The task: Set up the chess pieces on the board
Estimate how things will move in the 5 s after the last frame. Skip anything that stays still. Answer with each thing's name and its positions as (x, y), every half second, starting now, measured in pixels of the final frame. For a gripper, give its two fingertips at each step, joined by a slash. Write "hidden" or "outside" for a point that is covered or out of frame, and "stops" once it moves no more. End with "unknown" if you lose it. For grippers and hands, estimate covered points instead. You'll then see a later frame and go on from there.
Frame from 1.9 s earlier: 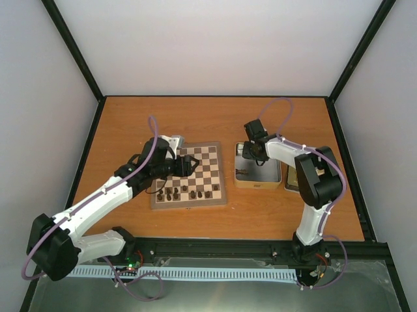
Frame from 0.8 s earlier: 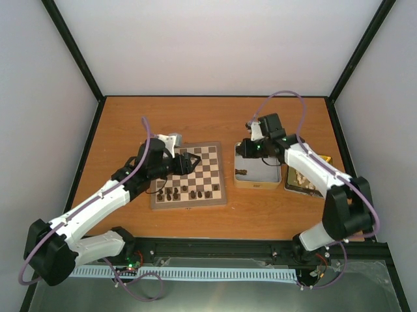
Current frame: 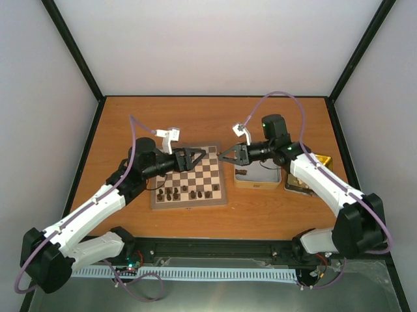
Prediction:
small dark chess piece: (218, 155) (219, 168) (219, 182) (220, 196) (217, 197) (217, 196) (217, 196) (217, 196) hidden hidden hidden
robot's left gripper: (194, 151)/(205, 152) (162, 147)/(180, 147) (156, 146)/(175, 146) (154, 147)/(174, 146) (153, 147)/(173, 146) (153, 147)/(173, 146) (153, 147)/(173, 146) (160, 150)/(180, 150) (163, 148)/(183, 148) stops
robot's right gripper: (219, 158)/(220, 157) (223, 188)/(225, 189) (216, 195)/(218, 196) (218, 197)/(220, 198) (216, 198)/(218, 200) (213, 195)/(219, 199) (214, 183)/(225, 188) (231, 179)/(241, 180) (214, 190)/(224, 187) (213, 197)/(221, 194) (215, 194)/(219, 192)

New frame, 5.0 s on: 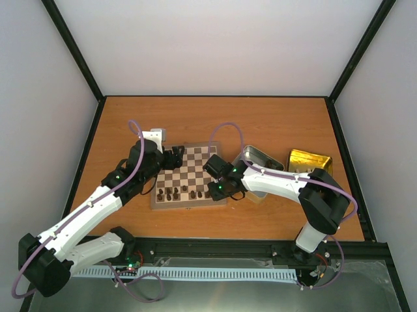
tall dark chess piece: hidden hidden hidden hidden hidden hidden hidden hidden (212, 162) (209, 163) (208, 153)
robot's left gripper: (163, 147)/(183, 147) (163, 147)/(183, 147) (164, 147)/(183, 147) (165, 146)/(184, 146) (165, 146)/(185, 146) (165, 146)/(185, 146) (167, 146)/(186, 147) (183, 148)/(201, 150) (205, 157)/(213, 156) (209, 156)/(210, 156) (208, 146)/(209, 146)
robot's right gripper: (215, 194)/(219, 192) (214, 194)/(220, 192) (222, 172)/(232, 171) (238, 172)/(247, 172) (236, 168)/(243, 167) (238, 171)/(245, 170) (245, 167)/(248, 167) (226, 159)/(228, 158) (209, 165)/(210, 163) (207, 166)/(210, 163) (207, 157)/(210, 158)

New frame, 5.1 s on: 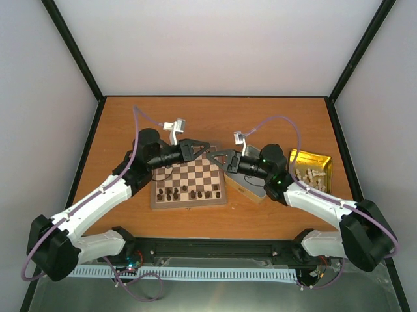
tall dark chess piece: (208, 152) (207, 148) (199, 148) (192, 183) hidden hidden (184, 196) stops
robot's left gripper: (208, 146)/(209, 145) (207, 142)/(208, 141) (185, 145)/(195, 139) (132, 140)/(154, 134) (114, 139)/(139, 132) (103, 144)/(128, 134) (108, 143)/(132, 135) stops
robot's right gripper: (207, 156)/(210, 157) (209, 150)/(209, 151) (203, 151)/(205, 152) (196, 184)/(199, 183) (181, 196)/(184, 195) (185, 195)/(188, 194) (183, 196)/(188, 194) (183, 196)/(187, 194) stops

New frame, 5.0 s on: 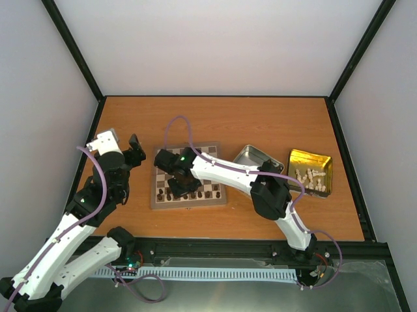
robot's left gripper: (111, 143)/(135, 135) (111, 143)/(135, 135) (111, 143)/(135, 135) (119, 138)/(144, 133) (150, 138)/(174, 138) (156, 139)/(178, 140) (156, 139)/(179, 140) stops
robot's right gripper: (182, 194)/(185, 192) (181, 194)/(184, 193) (179, 194)/(187, 191) (213, 164)/(226, 164) (263, 161)/(269, 163) (264, 163)/(273, 164) (263, 165)/(268, 166) (263, 165)/(268, 166) (262, 162)/(267, 164) (265, 160)/(268, 161) (262, 158)/(264, 158)

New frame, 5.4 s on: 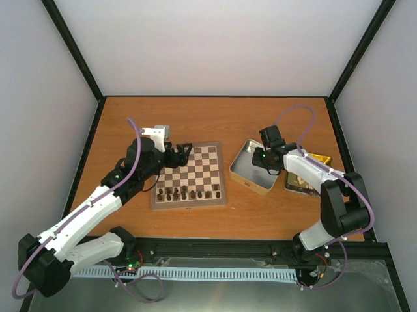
dark chess pawn: hidden hidden (234, 141) (219, 140) (206, 140) (205, 146) (204, 150) (203, 151) (204, 151) (206, 151) (208, 152)
robot's left gripper: (171, 143)/(191, 145) (194, 156)/(208, 155) (210, 153)/(212, 139) (211, 157)/(207, 142) (208, 155)/(203, 140) (208, 154)/(202, 139) (208, 153)/(202, 139) (207, 151)/(202, 140) (206, 150)/(202, 140) (206, 148)/(203, 140) (206, 144)/(203, 138)
robot's right gripper: (258, 161)/(260, 161) (249, 157)/(251, 158) (234, 144)/(235, 145) (214, 139)/(215, 139) (208, 144)/(209, 144) (209, 152)/(210, 152) (205, 154)/(206, 154) (204, 154)/(205, 154) (206, 154)/(207, 154) stops

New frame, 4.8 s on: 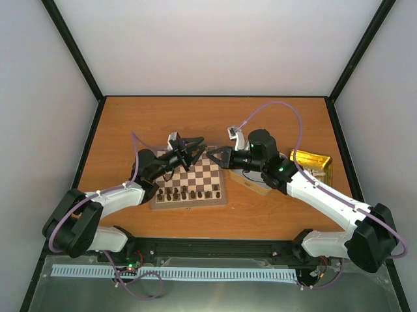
dark chess pawn: (207, 151) (209, 153) (216, 161) hidden hidden hidden hidden hidden hidden hidden (192, 188)
robot's left gripper: (206, 144)/(203, 138) (206, 147)/(204, 141) (192, 149)/(195, 140) (172, 156)/(184, 153) (171, 160)/(184, 158) (171, 160)/(184, 158) (171, 160)/(184, 158) (162, 155)/(176, 153) (147, 148)/(161, 144) (140, 149)/(155, 143) (139, 150)/(154, 144)
robot's right gripper: (208, 154)/(208, 154) (210, 157)/(211, 157) (216, 166)/(217, 166) (217, 175)/(219, 175) (220, 180)/(223, 179) (218, 180)/(222, 180) (218, 182)/(222, 181) (210, 174)/(212, 173) (187, 179)/(189, 178) (190, 187)/(192, 186) (191, 190)/(194, 189)

